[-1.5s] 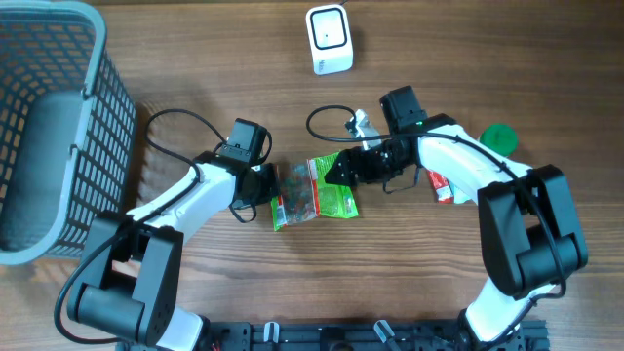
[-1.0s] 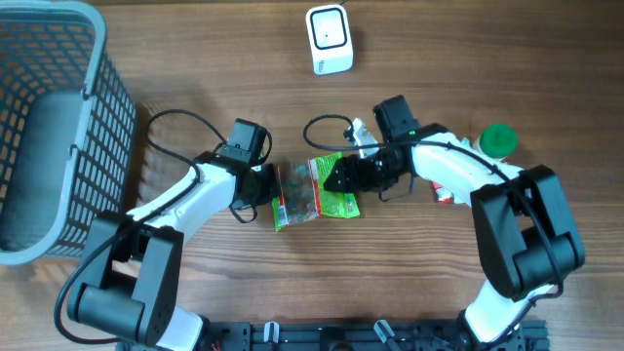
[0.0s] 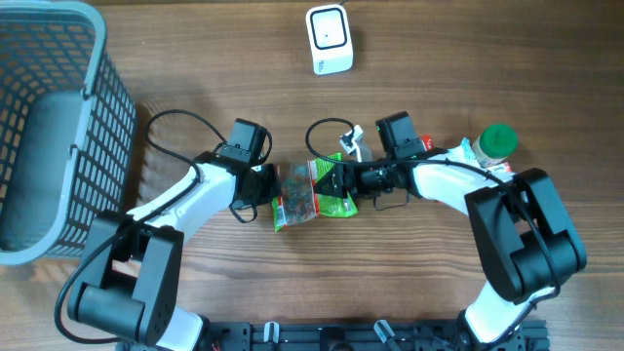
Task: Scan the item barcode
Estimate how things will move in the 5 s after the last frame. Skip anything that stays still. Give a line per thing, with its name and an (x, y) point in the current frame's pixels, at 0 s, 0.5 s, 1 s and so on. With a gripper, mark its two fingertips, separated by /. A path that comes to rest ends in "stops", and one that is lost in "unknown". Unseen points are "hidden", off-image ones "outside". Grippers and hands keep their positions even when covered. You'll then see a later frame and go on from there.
green snack bag: (313, 192) (305, 195) (298, 198) (298, 199) (308, 197) (318, 195) (323, 194) stops
robot's left gripper: (272, 193)/(272, 193) (276, 194)/(276, 194) (277, 193)/(277, 193) (261, 188)/(261, 188) (290, 190)/(290, 190) (312, 202)/(312, 202) (304, 211)/(304, 211) (272, 186)/(272, 186) (293, 185)/(293, 185) (303, 186)/(303, 186) (301, 192)/(301, 191)
robot's right gripper: (314, 190)/(329, 191) (291, 197)/(305, 197) (289, 199)/(293, 199) (307, 209)/(307, 209) (327, 198)/(332, 199) (329, 199)/(329, 199) (328, 201)/(328, 201) (330, 201)/(335, 201) (321, 197)/(339, 200) stops

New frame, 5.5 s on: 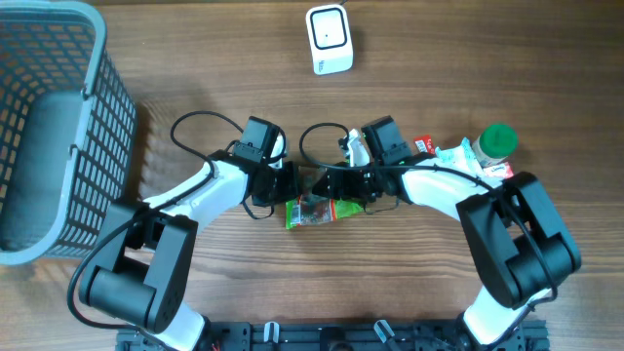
green snack bag: (326, 196) (314, 198) (336, 189) (345, 193) (362, 125) (375, 70) hidden hidden (322, 18) hidden hidden
robot's left gripper: (301, 192)/(301, 192) (283, 186)/(283, 186) (226, 161)/(226, 161) (215, 161)/(219, 160) (170, 168)/(214, 152) stops
robot's right gripper: (313, 191)/(326, 194) (315, 199)/(317, 200) (340, 187)/(342, 186) (348, 193)/(349, 191) (368, 161)/(371, 160) (381, 37)/(385, 35) outside outside (316, 7)/(319, 5) (320, 17)/(322, 15) (355, 41)/(358, 38)

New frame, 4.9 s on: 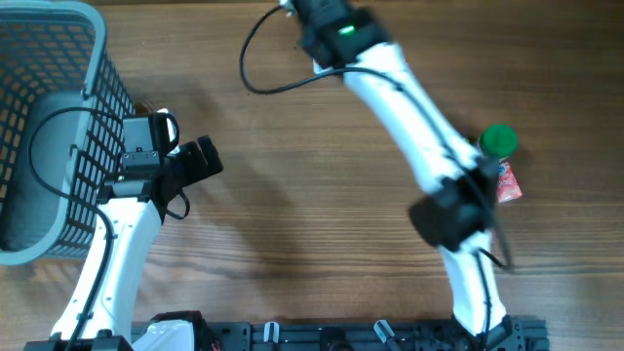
robot's right gripper: (338, 31)/(341, 29) (381, 129)/(384, 127) (388, 187)/(412, 178) (389, 138)/(436, 123) (385, 106)/(434, 92) (381, 91)/(431, 78) (394, 75)/(450, 61) (464, 84)/(545, 67) (544, 179)/outside (538, 207)/outside (501, 187)/(581, 175)

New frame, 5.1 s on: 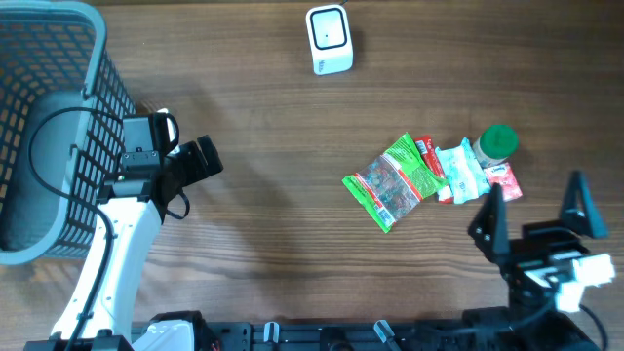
robot's left gripper: (171, 168)/(214, 151) (171, 168)/(214, 151) (171, 168)/(214, 151) (171, 168)/(214, 151) (171, 168)/(214, 151) (170, 167)/(214, 151) (127, 153)/(182, 139) (119, 201)/(177, 190) (134, 210)/(188, 202) (114, 173)/(176, 178) (148, 182)/(195, 175)
robot's right gripper: (488, 184)/(563, 171) (445, 176)/(502, 166) (433, 184)/(484, 177) stops

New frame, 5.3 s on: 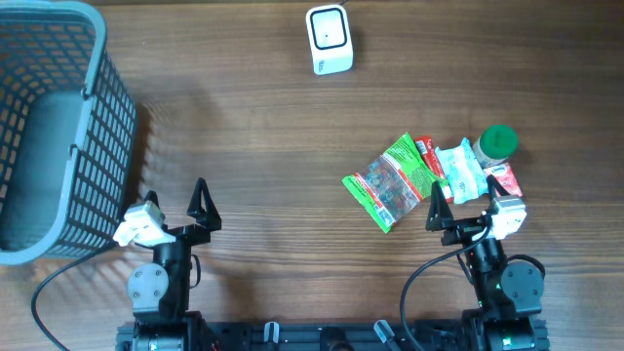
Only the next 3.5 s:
robot's left gripper: (156, 191)/(200, 181) (164, 185)/(215, 186) stops

